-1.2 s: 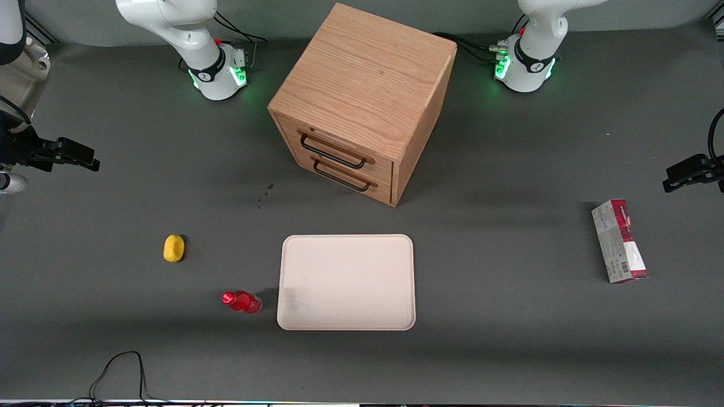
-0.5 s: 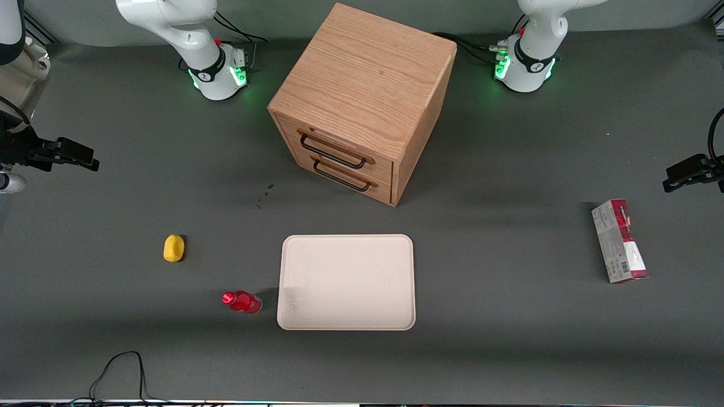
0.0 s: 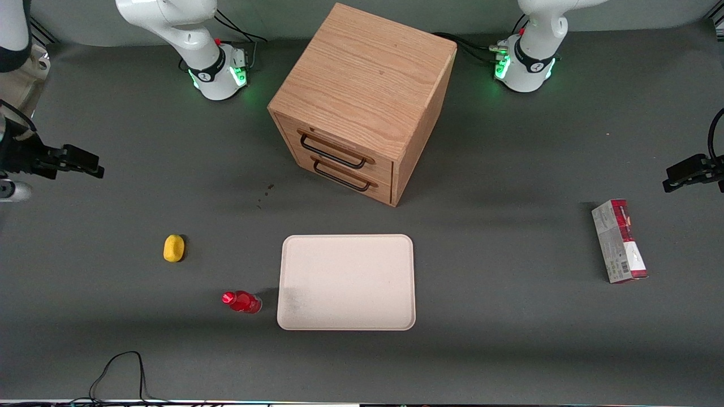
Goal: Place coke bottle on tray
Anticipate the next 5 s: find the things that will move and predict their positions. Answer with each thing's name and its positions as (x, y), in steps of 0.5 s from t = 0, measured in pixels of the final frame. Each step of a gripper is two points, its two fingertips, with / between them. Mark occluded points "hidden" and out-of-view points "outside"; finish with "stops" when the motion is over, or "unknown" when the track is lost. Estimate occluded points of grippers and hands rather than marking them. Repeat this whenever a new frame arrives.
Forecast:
red coke bottle: (242, 302) (242, 302) (242, 302) (242, 302) (242, 302) (242, 302) (242, 302) (241, 296) (240, 290) (207, 256) (182, 218)
gripper: (60, 176)/(103, 175) (132, 221)/(175, 219) (167, 258)/(208, 256) (181, 282)/(222, 280) (201, 293)/(239, 291) (208, 301)/(243, 300) (212, 301)/(247, 299) (225, 301)/(239, 300) (223, 291)/(235, 291) (183, 255)/(197, 254) (146, 203)/(162, 201)

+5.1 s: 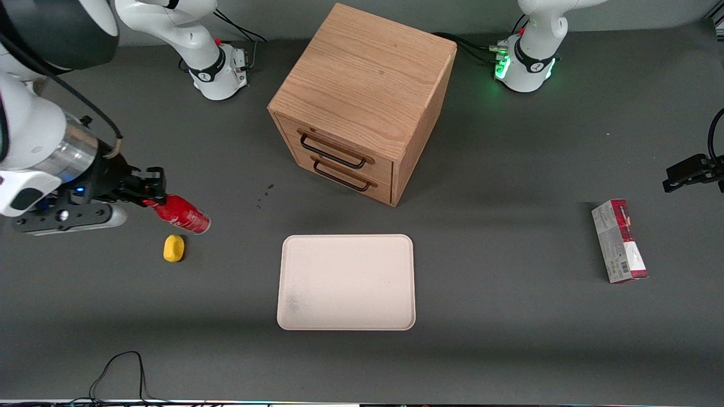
red coke bottle: (179, 213) (244, 212) (275, 264) (286, 288) (292, 298) stops
gripper: (151, 202)/(167, 200) (222, 197)/(238, 196) (256, 255)/(270, 254) (275, 286)/(288, 286) (279, 292)/(291, 292) (256, 280)/(292, 279) (199, 220)/(243, 221) (105, 198)/(150, 199) (64, 193)/(105, 195) (60, 175)/(102, 176) (60, 170)/(102, 172)

